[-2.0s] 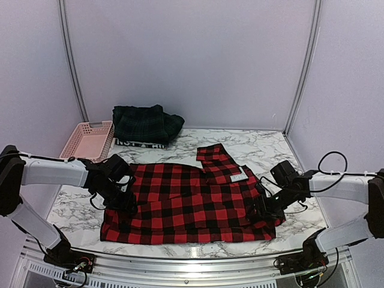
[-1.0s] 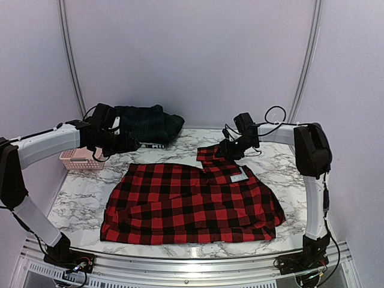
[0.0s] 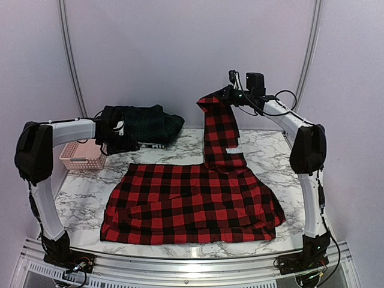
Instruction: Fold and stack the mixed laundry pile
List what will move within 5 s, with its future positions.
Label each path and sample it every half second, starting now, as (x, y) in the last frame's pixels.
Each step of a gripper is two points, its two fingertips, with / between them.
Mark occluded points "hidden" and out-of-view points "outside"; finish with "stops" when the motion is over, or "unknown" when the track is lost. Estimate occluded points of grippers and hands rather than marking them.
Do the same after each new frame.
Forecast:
red and black plaid shirt: (195, 193) (194, 191) (194, 193) (194, 193) (195, 190) (195, 191) (195, 189) (191, 195) (191, 205) (200, 191) (201, 187)
robot's left gripper: (122, 151)/(139, 149) (127, 156)/(138, 157) (129, 161)/(135, 163) (133, 163)/(133, 163) (131, 158)/(136, 160) (128, 162)/(133, 164) (132, 160)/(132, 160) (126, 154)/(126, 154) (127, 170)/(127, 170) (135, 164)/(135, 164) (136, 153)/(136, 153)
robot's right gripper: (214, 95)/(214, 95) (211, 89)/(211, 89) (209, 97)/(209, 97) (210, 99)/(210, 99) (214, 85)/(214, 85) (214, 88)/(214, 88) (213, 88)/(213, 88) (213, 121)/(213, 121) (228, 199)/(228, 199) (244, 174)/(244, 174) (256, 122)/(256, 122)

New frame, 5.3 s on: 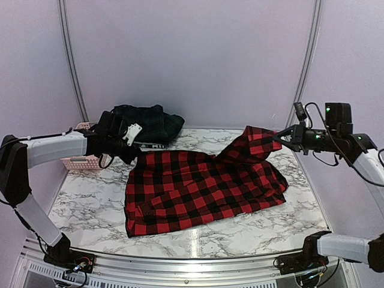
red and black plaid shirt: (201, 185) (204, 193) stops
robot's left gripper: (140, 153)/(140, 153) (138, 178)/(138, 178) (132, 174)/(142, 189) (122, 127)/(145, 137) (117, 139)/(140, 146) (122, 151)/(144, 156) (149, 180)/(164, 182) (162, 181)/(176, 181) (164, 186)/(178, 186) stops
robot's right gripper: (274, 136)/(274, 136) (293, 161)/(293, 161) (281, 172)/(281, 172) (246, 177)/(246, 177) (199, 182)/(199, 182) (172, 182)/(178, 183) (245, 140)/(251, 143) (252, 160)/(259, 162) (253, 165)/(261, 168) (253, 169)/(261, 171) (253, 169)/(259, 171)

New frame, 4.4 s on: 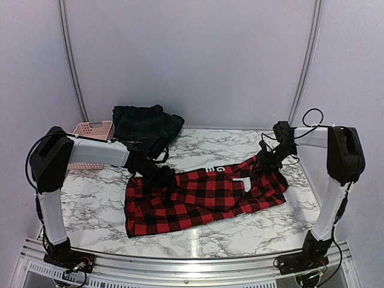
red and black plaid shirt: (203, 196) (203, 196) (203, 196) (203, 196) (203, 196) (203, 196) (203, 196) (203, 196) (203, 192) (202, 188) (201, 185)
robot's left gripper: (160, 185)/(176, 185) (163, 186)/(179, 185) (171, 188)/(172, 188) (175, 178)/(175, 178) (168, 181)/(168, 181) (161, 183)/(161, 183) (156, 188)/(160, 187) (147, 183)/(167, 183) (152, 171)/(171, 174) (139, 185)/(158, 189) (153, 155)/(171, 162)
robot's right gripper: (253, 169)/(261, 171) (252, 169)/(259, 171) (253, 170)/(256, 171) (256, 170)/(256, 170) (258, 174)/(259, 174) (258, 174)/(260, 174) (257, 164)/(262, 166) (256, 155)/(261, 158) (255, 171)/(259, 173) (234, 140)/(239, 141) (242, 138)/(248, 141)

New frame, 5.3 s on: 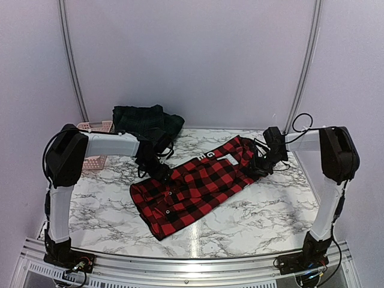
red and black plaid shirt: (201, 185) (201, 190) (205, 197) (204, 190) (204, 184) (204, 182) (204, 182) (204, 182) (204, 182) (206, 192) (205, 183)
robot's left gripper: (152, 171)/(167, 181) (161, 202)/(178, 218) (165, 171)/(187, 178) (175, 187)/(195, 193) (175, 177)/(194, 180) (160, 142)/(182, 142) (151, 216)/(166, 214) (164, 221)/(173, 218) (172, 223)/(177, 222) (177, 236)/(177, 236) (179, 197)/(179, 197)
robot's right gripper: (245, 173)/(250, 175) (230, 152)/(235, 153) (231, 144)/(236, 145) (222, 171)/(226, 172) (220, 155)/(226, 157) (263, 98)/(275, 105) (247, 198)/(257, 202) (241, 218)/(247, 221) (234, 223)/(238, 225) (242, 223)/(242, 223) (240, 199)/(240, 199)

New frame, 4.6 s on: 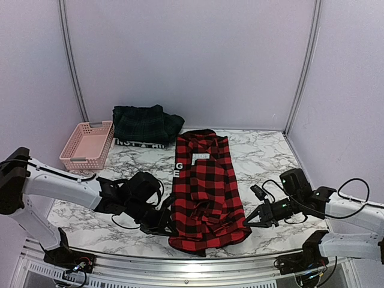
red and black plaid shirt: (206, 194) (204, 180) (202, 166) stops
robot's left gripper: (177, 235)/(177, 235) (180, 186)/(180, 186) (179, 163)/(179, 163) (180, 164)/(180, 164) (178, 159)/(182, 154) (158, 149)/(171, 136) (170, 177)/(185, 165) (176, 176)/(189, 164) (195, 149)/(205, 137) (183, 147)/(195, 135) (196, 186)/(209, 175)
robot's right gripper: (243, 224)/(243, 224) (240, 188)/(240, 188) (228, 166)/(228, 166) (227, 160)/(227, 160) (225, 158)/(227, 160) (232, 128)/(238, 135) (211, 163)/(216, 167) (211, 169)/(217, 171) (217, 167)/(222, 169) (213, 166)/(217, 168) (208, 183)/(210, 187)

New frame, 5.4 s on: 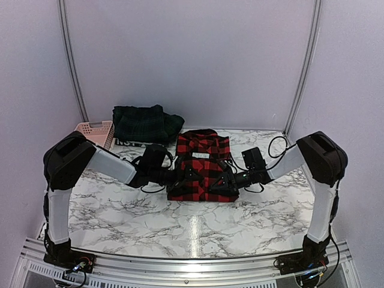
red and black plaid shirt: (203, 167) (203, 167) (202, 175) (201, 183) (200, 191) (200, 191) (200, 191) (200, 191) (200, 191) (202, 191) (205, 191)
robot's left gripper: (190, 191)/(202, 179) (193, 163)/(204, 151) (190, 171)/(200, 160) (172, 195)/(187, 189) (162, 199)/(177, 220) (156, 197)/(172, 218) (156, 197)/(172, 218) (166, 206)/(177, 230) (180, 215)/(184, 236) (190, 219)/(190, 220) (195, 217)/(195, 217)
robot's right gripper: (210, 188)/(212, 191) (210, 155)/(213, 159) (207, 167)/(209, 171) (210, 190)/(214, 192) (196, 177)/(200, 178) (189, 187)/(195, 190) (192, 182)/(192, 182) (205, 186)/(209, 186) (196, 171)/(198, 171) (192, 192)/(193, 192) (195, 221)/(196, 221)

